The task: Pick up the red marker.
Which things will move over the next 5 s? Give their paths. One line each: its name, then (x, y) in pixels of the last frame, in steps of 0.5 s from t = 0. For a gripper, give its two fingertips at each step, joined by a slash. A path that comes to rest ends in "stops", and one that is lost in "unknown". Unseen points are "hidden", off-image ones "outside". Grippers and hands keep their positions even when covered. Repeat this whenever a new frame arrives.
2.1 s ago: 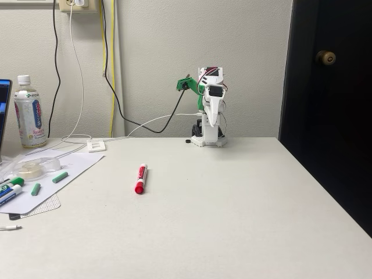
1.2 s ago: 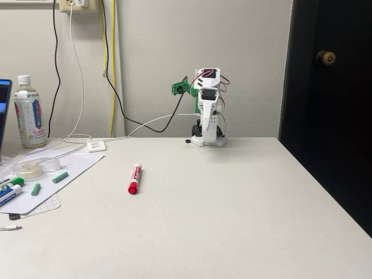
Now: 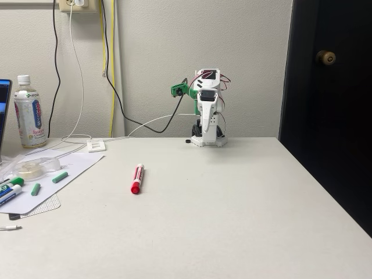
white robot gripper: (205, 132)/(205, 133) (205, 132)/(205, 133) (205, 131)/(205, 133) (205, 123)/(205, 124) (197, 116)/(198, 117) (189, 119)/(191, 120) (179, 124)/(181, 126) (174, 126)/(176, 127) (171, 132)/(173, 134) (166, 138)/(169, 140) (160, 144)/(163, 146)

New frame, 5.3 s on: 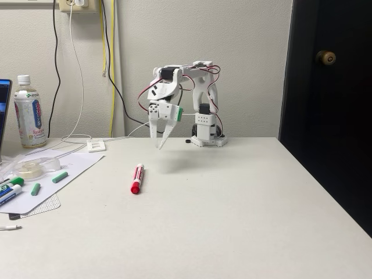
red marker: (138, 178) (138, 178) (138, 178) (138, 178) (138, 178) (138, 178) (138, 178) (138, 178) (138, 178) (144, 178) (145, 173)
white robot gripper: (156, 147)/(159, 149) (145, 151)/(148, 153) (144, 153)/(147, 155) (130, 162)/(149, 163) (122, 169)/(149, 170) (122, 173)/(151, 173) (122, 176)/(152, 177) (122, 177)/(152, 178) (129, 179)/(152, 178) (137, 179)/(152, 178) (137, 174)/(150, 173)

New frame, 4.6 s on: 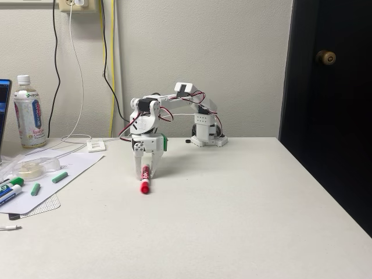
red marker: (145, 178) (144, 172) (143, 165) (153, 144) (169, 113) (192, 86) (211, 59) (221, 36) (221, 18) (221, 17) (220, 28)
white robot gripper: (138, 179)/(152, 178) (137, 172)/(149, 171) (135, 165)/(146, 165) (145, 145)/(154, 145) (161, 115)/(169, 118) (183, 87)/(188, 92) (204, 57)/(205, 64) (214, 33)/(214, 41) (215, 13)/(215, 23) (214, 13)/(214, 23) (214, 24)/(214, 33)

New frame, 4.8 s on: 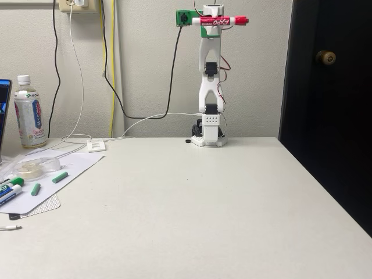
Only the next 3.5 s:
red marker: (220, 21) (219, 40) (218, 58) (217, 77) (227, 82) (225, 92) (214, 103) (211, 105)
white robot gripper: (214, 16)/(214, 26) (214, 35)/(213, 44) (213, 53)/(212, 63) (212, 71)/(211, 81) (222, 77)/(220, 86) (220, 87)/(219, 96) (210, 98)/(209, 107) (206, 101)/(205, 110)

